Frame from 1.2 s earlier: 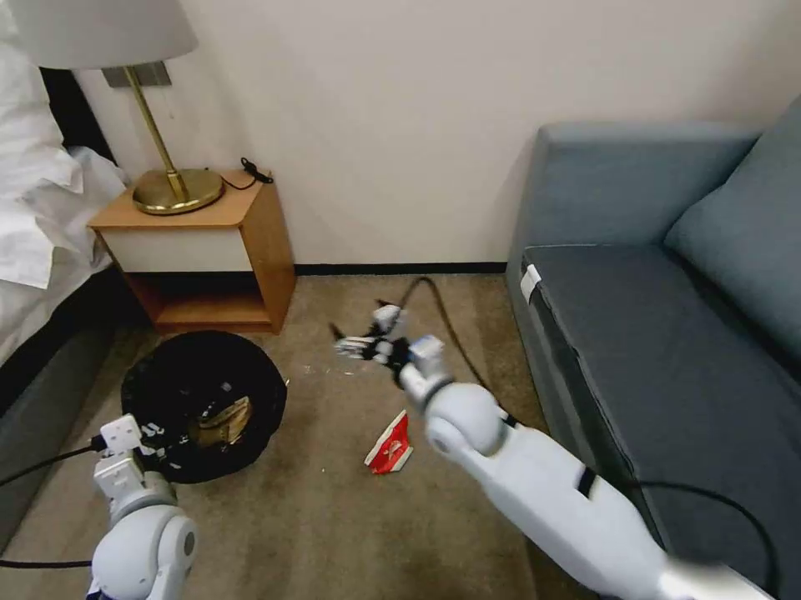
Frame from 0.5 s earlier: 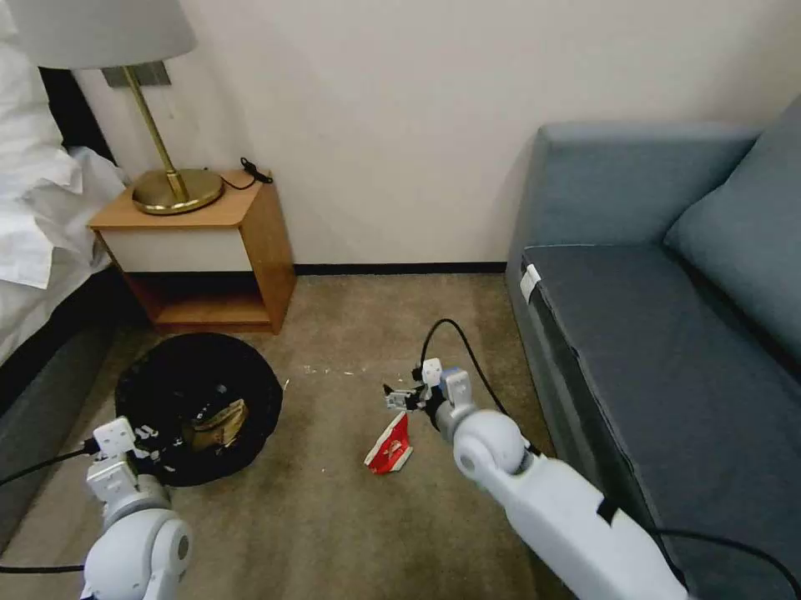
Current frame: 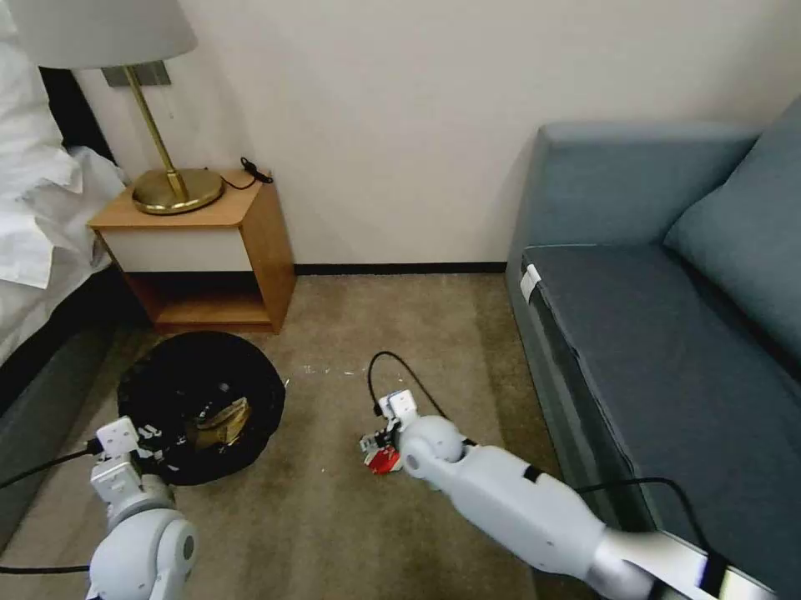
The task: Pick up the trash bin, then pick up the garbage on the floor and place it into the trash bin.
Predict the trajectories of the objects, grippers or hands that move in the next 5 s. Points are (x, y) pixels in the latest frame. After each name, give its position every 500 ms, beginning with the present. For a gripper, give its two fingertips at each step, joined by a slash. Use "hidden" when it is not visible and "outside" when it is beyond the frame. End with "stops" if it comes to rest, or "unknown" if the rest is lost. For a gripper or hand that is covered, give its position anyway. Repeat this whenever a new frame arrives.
trash bin with black liner: (202, 408) (204, 404) (202, 405) (199, 407) (202, 406) (207, 403) (212, 404) (215, 402) (211, 405) (203, 426) (204, 439)
red and white wrapper: (390, 446) (390, 446) (383, 439) (376, 431) (319, 418) (250, 402) (219, 391) (215, 396) (217, 411) (218, 437) (218, 449)
robot's left gripper: (132, 418)/(133, 417) (135, 414)/(136, 414) (131, 415)/(133, 414) (128, 416)/(130, 415) (132, 413)/(133, 412) (138, 410)/(139, 409) (144, 411)/(146, 410) (147, 414)/(149, 413) (154, 413)/(156, 412) (137, 472)/(138, 470) (144, 490)/(158, 469)
robot's right gripper: (407, 408)/(368, 426) (407, 424)/(369, 441) (405, 431)/(384, 440) (382, 433)/(382, 433) (337, 357)/(337, 357) (253, 377)/(252, 377) (235, 381)/(234, 381) (240, 361)/(225, 372) (281, 311)/(239, 344) (496, 261)/(435, 275) (632, 317)/(553, 319)

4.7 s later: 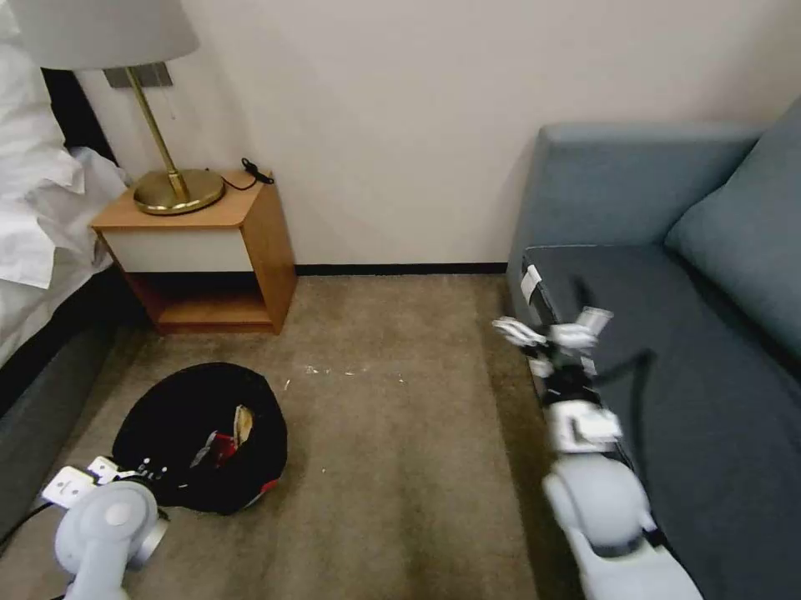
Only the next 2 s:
robot's left gripper: (147, 476)/(149, 474) (128, 481)/(152, 450) (143, 363)/(202, 341) (163, 354)/(233, 348) (165, 354)/(235, 350)
robot's right gripper: (560, 276)/(492, 286) (639, 323)/(559, 321) (584, 349)/(514, 347) (623, 328)/(541, 334) (637, 325)/(553, 331)

